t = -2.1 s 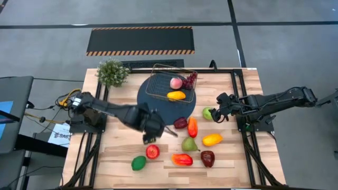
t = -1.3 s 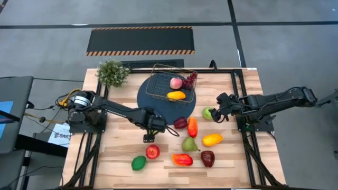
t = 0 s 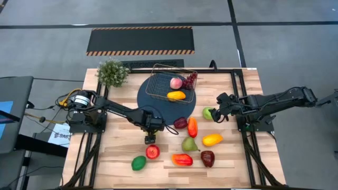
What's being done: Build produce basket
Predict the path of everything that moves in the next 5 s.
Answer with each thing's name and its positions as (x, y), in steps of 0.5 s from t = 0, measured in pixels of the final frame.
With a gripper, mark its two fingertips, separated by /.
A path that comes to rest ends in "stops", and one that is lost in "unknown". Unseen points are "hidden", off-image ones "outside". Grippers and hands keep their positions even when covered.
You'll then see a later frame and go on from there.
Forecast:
green apple: (154, 132) (156, 127) (170, 96) (168, 71) (165, 75) (163, 78) (163, 81) stops
robot's left gripper: (152, 125)/(153, 136) (156, 121)/(157, 132) (169, 86)/(173, 98) (165, 66)/(172, 74) (162, 72)/(169, 78) (159, 76)/(168, 81) (161, 77)/(167, 84) (163, 80)/(165, 89) (162, 81)/(164, 90) (163, 81)/(165, 90) (161, 77)/(164, 88)

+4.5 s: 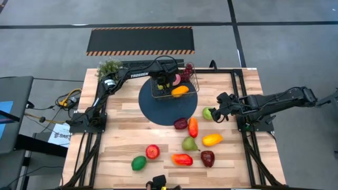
robot's left gripper: (163, 81)/(165, 90) (161, 77)/(164, 88) (159, 75)/(162, 87) (150, 108)/(152, 121) (151, 139)/(152, 154) (156, 143)/(157, 158) (156, 145)/(157, 161) (151, 144)/(152, 160) (154, 145)/(154, 160) (154, 146)/(155, 159) (154, 144)/(155, 156)

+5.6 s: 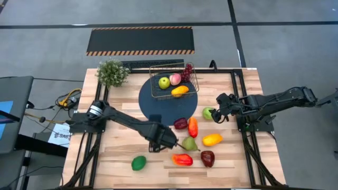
bright red apple: hidden hidden (171, 80) (167, 85) (165, 88) (164, 90) (163, 93) hidden hidden hidden (164, 94)
robot's left gripper: (157, 126)/(156, 138) (162, 85)/(168, 97) (164, 73)/(170, 83) (161, 81)/(168, 89) (161, 85)/(168, 93) (162, 86)/(168, 94) (161, 83)/(168, 93) (160, 78)/(167, 89) (157, 124)/(161, 139) (139, 151)/(145, 166) (134, 156)/(142, 170)

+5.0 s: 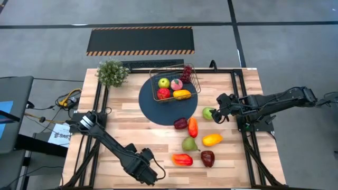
dark green lime: hidden hidden hidden hidden hidden (182, 86) (186, 75) (187, 74) (186, 76) (187, 80) (187, 82)
robot's left gripper: (134, 156)/(142, 170) (133, 155)/(140, 168) (134, 154)/(140, 163) (139, 150)/(144, 158) (159, 111)/(163, 120) (181, 77)/(187, 85) (183, 72)/(190, 78) (181, 74)/(188, 79) (182, 76)/(189, 80) (184, 78)/(192, 84) (187, 76)/(196, 83)

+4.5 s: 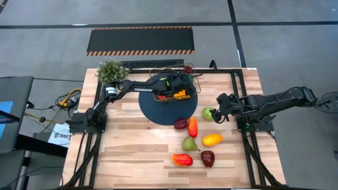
robot's left gripper: (184, 78)/(192, 84) (187, 76)/(196, 83) (186, 89)/(192, 101) (184, 114)/(188, 127) (182, 115)/(185, 128) (182, 116)/(185, 128) (181, 121)/(184, 133) (181, 122)/(184, 130) (181, 113)/(184, 122) (175, 91)/(180, 101) (166, 75)/(170, 84)

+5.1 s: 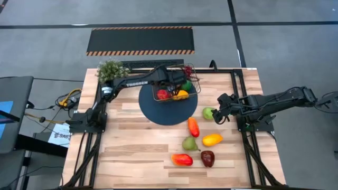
robot's left gripper: (165, 74)/(169, 83) (160, 73)/(163, 82) (159, 73)/(162, 82) (158, 72)/(161, 83) (165, 68)/(168, 81) (176, 94)/(176, 108) (194, 116)/(189, 129) (199, 120)/(190, 130) (199, 122)/(190, 131) (196, 122)/(188, 131) (192, 121)/(188, 129)
robot's right gripper: (211, 111)/(219, 103) (211, 111)/(219, 103) (211, 111)/(219, 103) (211, 111)/(219, 103) (211, 111)/(219, 103) (217, 101)/(226, 94) (234, 97)/(241, 91) stops

